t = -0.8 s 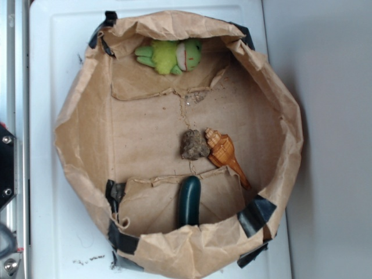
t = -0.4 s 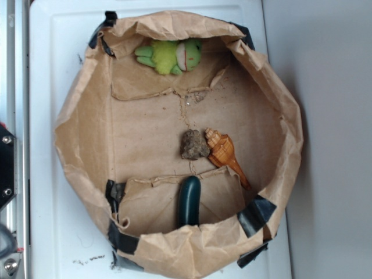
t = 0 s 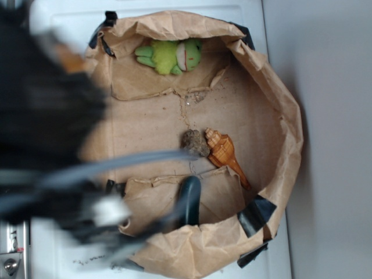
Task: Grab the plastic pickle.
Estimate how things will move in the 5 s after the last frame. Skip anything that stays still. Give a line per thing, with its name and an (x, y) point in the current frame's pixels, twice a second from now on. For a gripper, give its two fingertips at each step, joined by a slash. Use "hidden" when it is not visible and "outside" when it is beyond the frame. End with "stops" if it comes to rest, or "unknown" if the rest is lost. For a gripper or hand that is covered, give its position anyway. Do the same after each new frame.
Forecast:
dark green plastic pickle: (189, 205) (189, 205) (189, 205) (187, 206) (185, 216) (183, 225) (183, 227) (183, 226) (183, 226) hidden hidden
black robot gripper: (93, 177)/(73, 105) (179, 183)/(153, 112) (191, 174)/(169, 115) (188, 196)/(171, 150) (205, 203)/(190, 161) (216, 206)/(202, 162) (193, 216)/(180, 166) (190, 194)/(180, 139) (195, 212)/(188, 158) (191, 237)/(186, 191) (189, 242)/(185, 210)

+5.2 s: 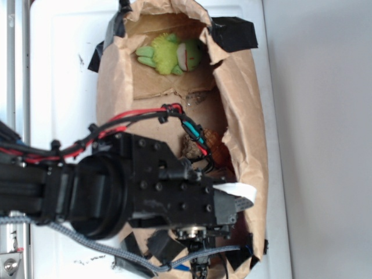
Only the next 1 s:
dark green plastic pickle: hidden (173, 224) (162, 170)
black robot gripper: (189, 242)/(186, 216) (178, 236)/(172, 213) (166, 180)/(157, 158)

